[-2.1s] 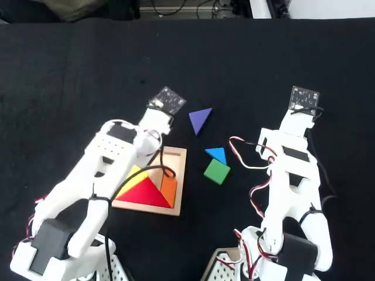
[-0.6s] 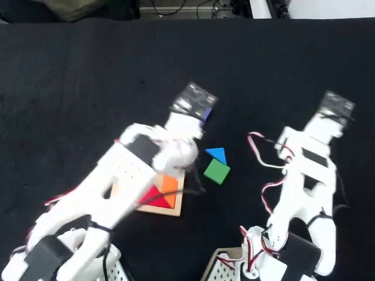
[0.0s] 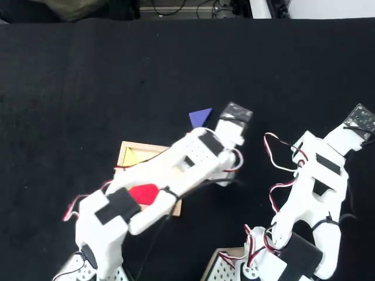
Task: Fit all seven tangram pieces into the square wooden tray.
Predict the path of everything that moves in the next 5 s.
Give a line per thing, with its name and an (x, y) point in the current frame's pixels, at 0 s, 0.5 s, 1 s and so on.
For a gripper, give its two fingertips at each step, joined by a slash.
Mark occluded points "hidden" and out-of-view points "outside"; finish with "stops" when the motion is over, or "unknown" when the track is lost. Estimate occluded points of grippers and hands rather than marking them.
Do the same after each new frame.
green square piece: hidden (217, 172) (217, 172) (216, 171) (195, 154) (153, 149) (150, 163) (152, 169) (153, 173) (155, 172) (159, 173)
left gripper: (205, 165)/(226, 177) (206, 164)/(233, 179) (207, 165)/(231, 177) (207, 166)/(229, 175) (187, 148)/(210, 154) (144, 144)/(167, 150) (140, 160)/(160, 168) (142, 165)/(161, 172) (142, 167)/(162, 173) (139, 164)/(160, 167) (138, 164)/(157, 163)
right gripper: (315, 168)/(322, 172) (315, 168)/(322, 172) (313, 166)/(319, 170) (313, 166)/(319, 170) (313, 166)/(319, 170) (311, 165)/(318, 170) (310, 164)/(316, 168) (308, 163)/(314, 166) stops

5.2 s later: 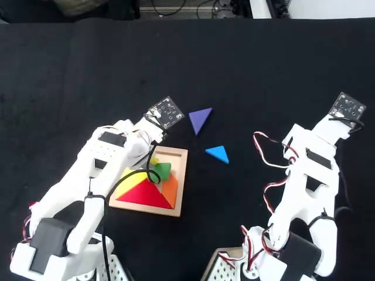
green square piece: (160, 173) (154, 163) (154, 163) (154, 163) (154, 164) (154, 164) stops
left gripper: (137, 164)/(156, 162) (134, 157)/(158, 153) (132, 168)/(157, 163) (131, 168)/(157, 164) (131, 159)/(156, 153) (127, 163)/(150, 156) (122, 167)/(144, 159) (125, 167)/(147, 158) (139, 160)/(165, 150) (145, 166)/(170, 160) (142, 166)/(166, 161)

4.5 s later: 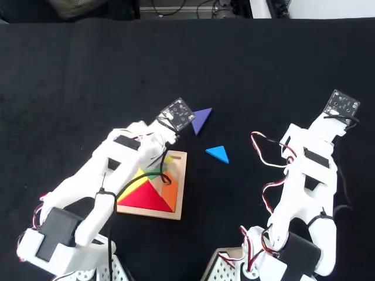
green square piece: (154, 167) (153, 167) (152, 167) (152, 167) (152, 167) (150, 165) (149, 160) (152, 153) stops
square wooden tray: (149, 182) (149, 182) (149, 182) (149, 182) (149, 182) (149, 180) (151, 175) (155, 168) (156, 165) stops
yellow triangle piece: (130, 178) (130, 178) (130, 178) (130, 178) (130, 178) (130, 178) (131, 176) (136, 170) (138, 168) stops
red triangle piece: (145, 198) (145, 198) (145, 198) (145, 198) (146, 198) (147, 197) (152, 191) (158, 183) (161, 181) stops
orange parallelogram piece: (169, 191) (169, 191) (169, 191) (169, 191) (169, 191) (170, 187) (173, 177) (177, 168) stops
left gripper: (145, 166)/(170, 160) (142, 166)/(166, 161) (98, 163)/(125, 155) (73, 170)/(99, 161) (71, 174)/(97, 166) stops
right gripper: (303, 160)/(310, 163) (303, 160)/(310, 163) (226, 148)/(233, 147) (182, 152)/(189, 149) (177, 161)/(183, 158) (177, 157)/(182, 154) (173, 145)/(179, 143) (179, 127)/(186, 123) (190, 117)/(198, 113) (198, 114)/(207, 110) (207, 111)/(216, 108)

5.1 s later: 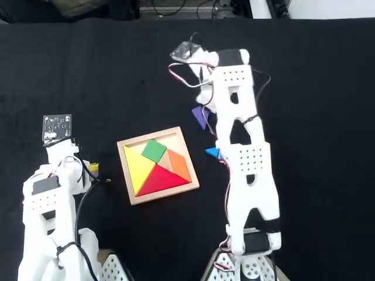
green square piece: (154, 151) (154, 151) (154, 151) (154, 151) (153, 150) (148, 148) (144, 145) stops
purple triangle piece: (202, 115) (202, 115) (202, 115) (201, 114) (200, 114) (194, 110) (189, 107) (188, 107) (188, 107) (188, 107) (185, 113)
blue triangle piece: (219, 153) (219, 153) (219, 153) (219, 153) (218, 153) (214, 149) (210, 146) stops
square wooden tray: (156, 165) (156, 165) (156, 165) (156, 165) (156, 165) (152, 162) (148, 159) stops
yellow triangle piece: (138, 168) (138, 168) (138, 168) (138, 168) (137, 168) (133, 165) (129, 163) stops
red triangle piece: (161, 181) (161, 181) (161, 181) (161, 181) (160, 180) (156, 177) (152, 174) stops
orange parallelogram piece: (179, 166) (179, 166) (179, 166) (179, 166) (178, 165) (174, 161) (169, 157) stops
right gripper: (209, 111)/(217, 107) (212, 109)/(218, 103) (214, 109)/(218, 100) (212, 116)/(215, 101) (210, 118)/(212, 104) (193, 121)/(195, 107) (177, 124)/(178, 111) (191, 103)/(192, 92) (192, 105)/(193, 92) (191, 114)/(190, 98) (190, 116)/(189, 102)

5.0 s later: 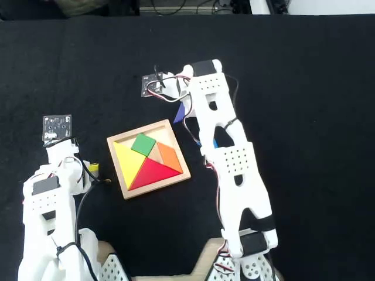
purple triangle piece: (185, 113) (181, 113) (179, 113) hidden hidden (178, 114) (178, 114) (178, 114) (178, 114) (178, 114) (169, 115)
right gripper: (190, 116)/(189, 102) (190, 109)/(191, 97) (188, 106)/(190, 94) (179, 121)/(178, 104) (178, 124)/(176, 106) (181, 122)/(179, 104) (181, 122)/(180, 104) (181, 122)/(180, 104) (181, 122)/(180, 104) (182, 122)/(180, 104) (180, 119)/(179, 107)

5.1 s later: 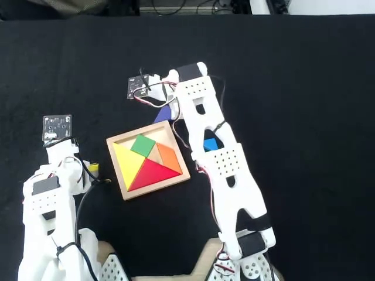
purple triangle piece: (166, 115) (160, 115) hidden (181, 116) (199, 117) (205, 117) (204, 118) (202, 120) (199, 122) hidden hidden
right gripper: (179, 119)/(178, 108) (176, 112)/(176, 104) (158, 119)/(159, 111) (158, 122)/(159, 114) (190, 112)/(192, 104) (213, 99)/(217, 92) (218, 102)/(223, 94) (218, 109)/(224, 100) (218, 115)/(226, 105) (209, 121)/(218, 110) (201, 126)/(211, 115)

